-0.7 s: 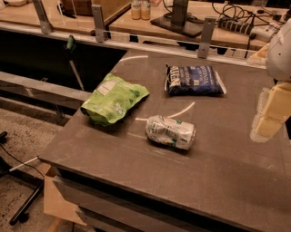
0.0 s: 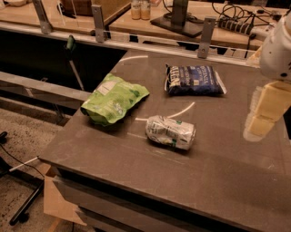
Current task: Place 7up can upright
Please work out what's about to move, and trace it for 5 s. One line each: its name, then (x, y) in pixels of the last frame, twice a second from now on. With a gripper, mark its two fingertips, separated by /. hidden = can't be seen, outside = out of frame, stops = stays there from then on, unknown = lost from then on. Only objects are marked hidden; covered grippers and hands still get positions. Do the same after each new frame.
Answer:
silver 7up can: (170, 133) (170, 133) (170, 133) (170, 133) (170, 134) (170, 135) (170, 136) (191, 118) (211, 100) (220, 89) (209, 95)
robot gripper with yellow fingers: (251, 137)/(249, 62) (209, 142)/(215, 68) (168, 148)/(181, 75) (150, 156)/(166, 86) (146, 156)/(160, 99) (148, 151)/(158, 112) (150, 146)/(157, 125) (169, 122)/(176, 104) (188, 99)/(196, 82) (200, 85)/(207, 70) (197, 90)/(204, 75)

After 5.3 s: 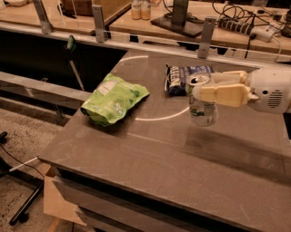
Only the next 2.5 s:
silver 7up can: (202, 99) (188, 107) (181, 117) (178, 124) stops
robot gripper with yellow fingers: (194, 93)/(201, 79) (185, 99)/(191, 87) (178, 111)/(185, 98) (182, 120)/(190, 103) (202, 123)/(212, 96) (222, 127)/(234, 89)

